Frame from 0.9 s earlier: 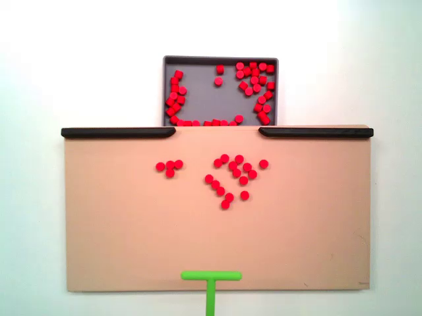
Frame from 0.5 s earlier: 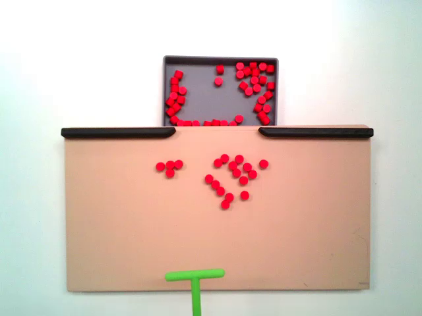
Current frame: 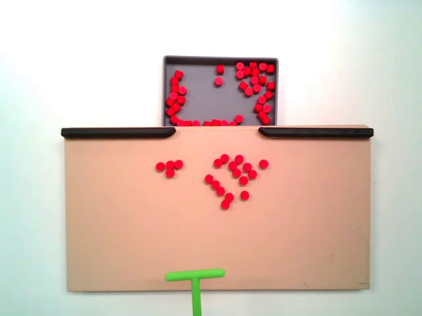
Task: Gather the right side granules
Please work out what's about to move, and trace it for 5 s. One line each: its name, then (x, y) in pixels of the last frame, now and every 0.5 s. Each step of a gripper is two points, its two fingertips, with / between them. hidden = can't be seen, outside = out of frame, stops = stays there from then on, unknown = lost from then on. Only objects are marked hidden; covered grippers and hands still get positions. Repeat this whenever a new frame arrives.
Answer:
green T-shaped pusher: (196, 296) (196, 296) (199, 296) (203, 296) (228, 297) (265, 277) (304, 252) (308, 223) (303, 194) (284, 182) (266, 180)
red granule: (264, 164) (264, 164) (264, 164) (264, 164) (264, 164) (264, 164) (264, 164) (264, 164) (264, 164) (260, 163) (241, 158)
red granule: (247, 167) (247, 167) (247, 167) (247, 167) (247, 167) (247, 167) (247, 167) (247, 167) (247, 167) (246, 167) (237, 166)
red granule: (253, 174) (253, 174) (253, 174) (253, 174) (253, 174) (253, 174) (253, 174) (253, 174) (253, 174) (251, 174) (239, 174)
red granule: (245, 196) (245, 196) (245, 196) (245, 196) (245, 196) (245, 196) (245, 196) (245, 196) (245, 196) (244, 195) (235, 194)
black robot gripper: outside outside outside outside outside outside (351, 250)/(344, 272) (347, 225)/(340, 247) (342, 194)/(336, 216) (323, 178)/(319, 200) (304, 174)/(301, 196)

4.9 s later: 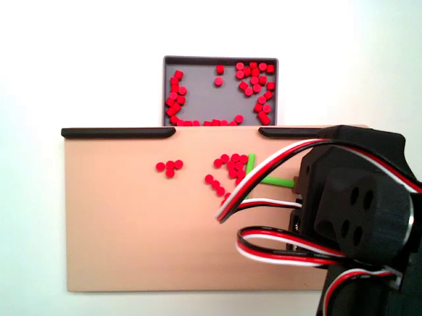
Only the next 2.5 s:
green T-shaped pusher: (268, 180) (256, 180) (283, 188) (282, 224) (251, 253) (224, 267)
red granule: (243, 159) (231, 152) (226, 149) stops
red granule: (218, 163) (211, 162) stops
red granule: (235, 158) (228, 158) stops
red granule: (231, 165) (220, 164) (216, 164) stops
red granule: (239, 166) (228, 166) (224, 166) stops
red granule: (233, 174) (220, 174) (215, 174) stops
red granule: (241, 174) (228, 174) (223, 174) stops
red granule: (240, 182) (227, 182) (222, 182) stops
red granule: (237, 195) (226, 192) (221, 190) stops
red granule: (229, 197) (223, 198) stops
black robot gripper: (307, 174)/(303, 196) (294, 172)/(292, 195) (322, 184)/(317, 207) (316, 243)/(301, 259) (276, 288)/(253, 296) (238, 308)/(215, 309)

